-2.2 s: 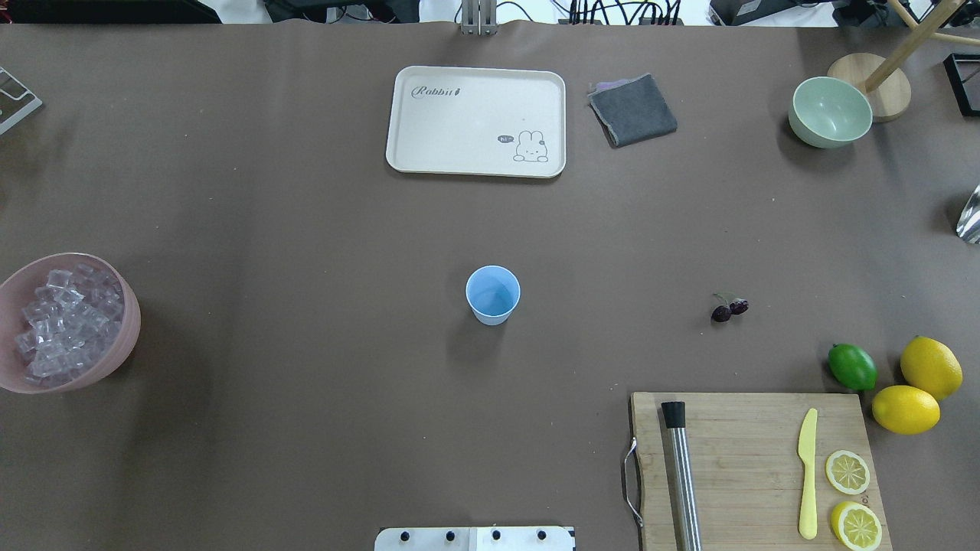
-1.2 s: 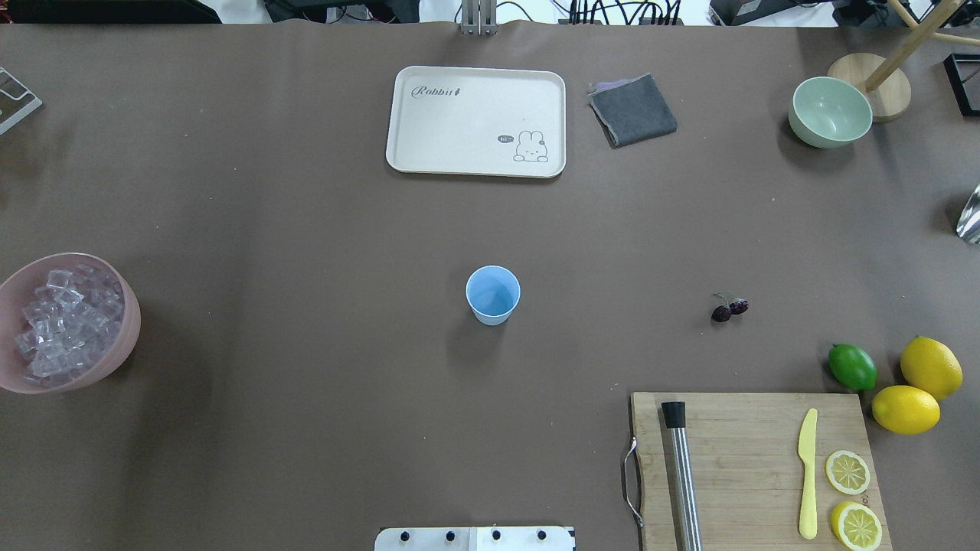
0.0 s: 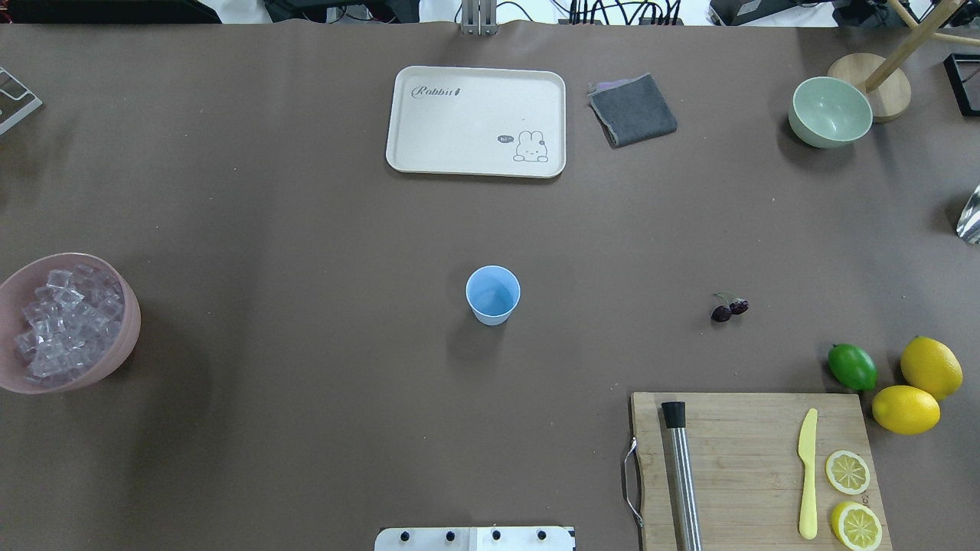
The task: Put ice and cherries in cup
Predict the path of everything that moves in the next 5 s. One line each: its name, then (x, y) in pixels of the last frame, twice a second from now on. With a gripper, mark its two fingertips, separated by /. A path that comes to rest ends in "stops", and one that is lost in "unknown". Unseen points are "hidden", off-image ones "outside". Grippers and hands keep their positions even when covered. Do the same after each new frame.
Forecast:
robot's left gripper: outside outside outside outside/(25, 247) (3, 280)/(63, 278) (9, 298)/(68, 296) (14, 306)/(73, 304) (18, 309)/(74, 308) (28, 314)/(75, 313) (28, 317)/(75, 316) (32, 322)/(76, 322)

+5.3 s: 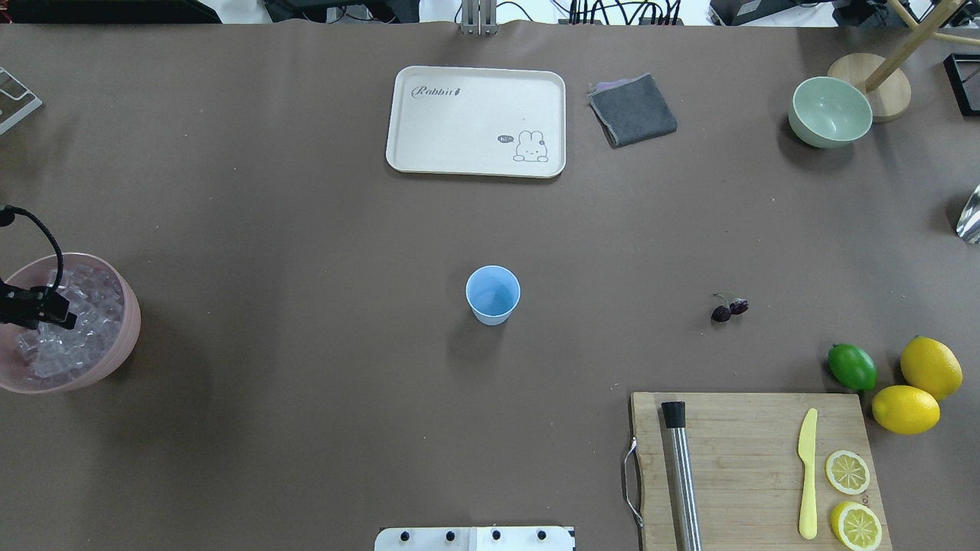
clear ice cube: (61, 324) (51, 321) (33, 304) (21, 248) (104, 202) (247, 209) (390, 216) (430, 236) (465, 258) (497, 278) (494, 286)
robot's left gripper: (35, 323)/(75, 323) (42, 323)/(62, 323) (28, 302)/(48, 302) (15, 240)/(35, 238) (94, 189)/(113, 186) (257, 190)/(276, 184) (382, 212)/(402, 206) (449, 239)/(469, 233) (477, 252)/(496, 247) (487, 266)/(507, 262) (478, 273)/(517, 264)

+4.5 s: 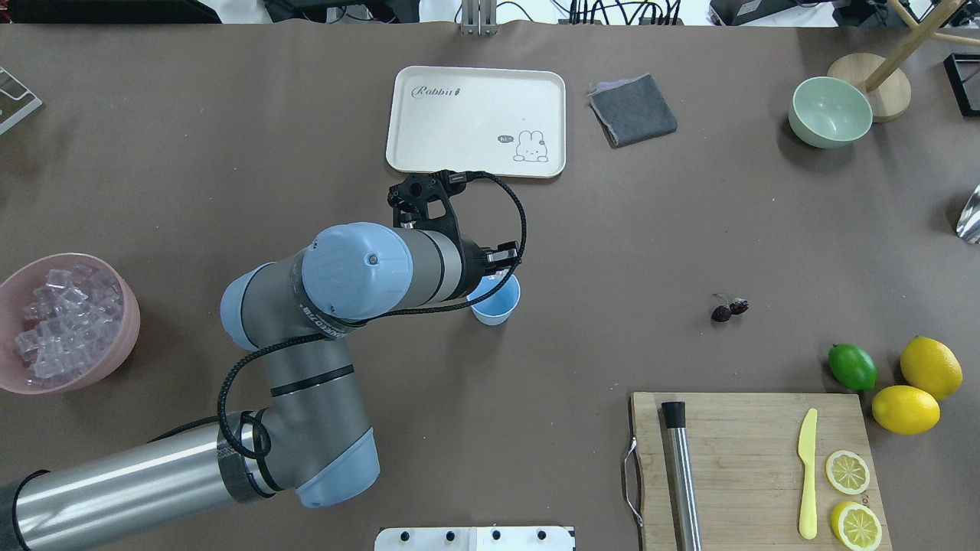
clear ice cube: (498, 277) (494, 286) (490, 294) (487, 302) stops
robot's left gripper: (487, 266)/(507, 261) (481, 273)/(515, 265) (446, 261)/(506, 248) (315, 254)/(377, 251) (140, 267)/(206, 271) (16, 307)/(84, 314) (11, 335)/(68, 344) (20, 341)/(74, 350) (33, 335)/(87, 344) stops

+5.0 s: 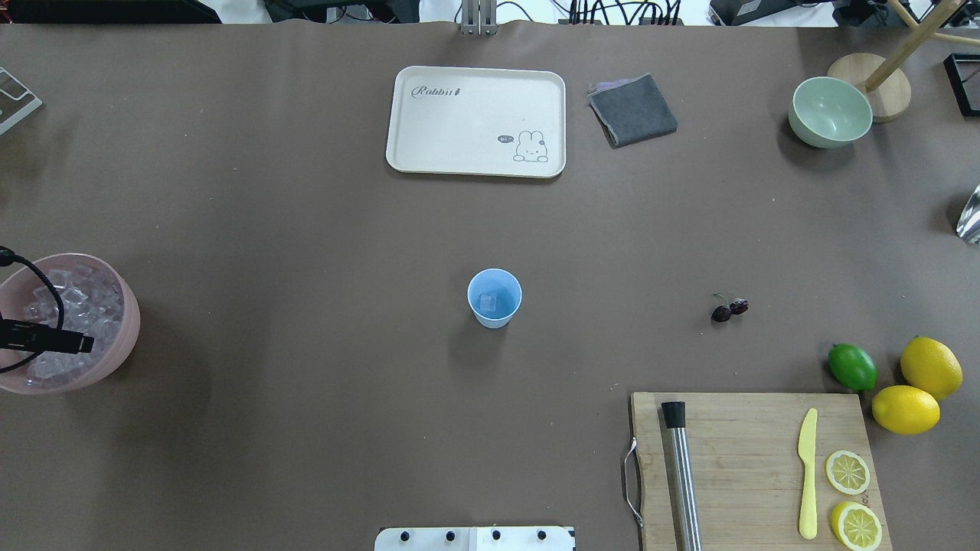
clear ice cube: hidden hidden hidden (73, 344) (69, 343) (48, 333) (43, 289) (169, 216) (304, 174) (454, 225) (474, 255)
robot's left gripper: (35, 337)/(89, 345) (36, 337)/(88, 345) (39, 338)/(87, 345) (51, 338)/(85, 343) (56, 337)/(76, 340) (40, 325)/(56, 328) (3, 286)/(18, 288) (107, 183)/(121, 181) (320, 161)/(336, 156) (442, 218)/(459, 213) (469, 261)/(486, 257)

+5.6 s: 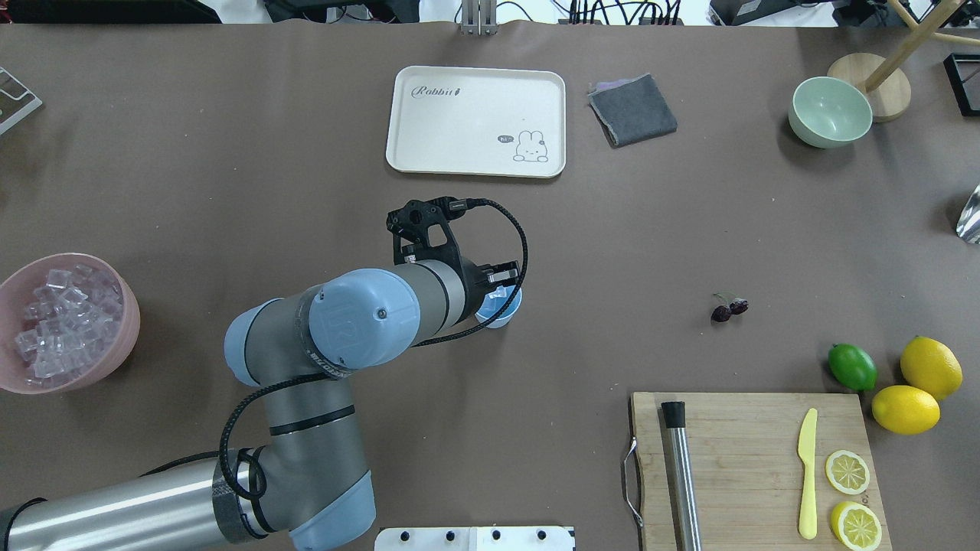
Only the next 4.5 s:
robot's left gripper: (486, 276)/(504, 272) (453, 264)/(510, 251) (329, 226)/(391, 219) (149, 225)/(216, 232) (40, 282)/(97, 302) (1, 324)/(52, 344) outside/(43, 354) (17, 343)/(52, 357) (29, 349)/(59, 363) (36, 354)/(64, 367)

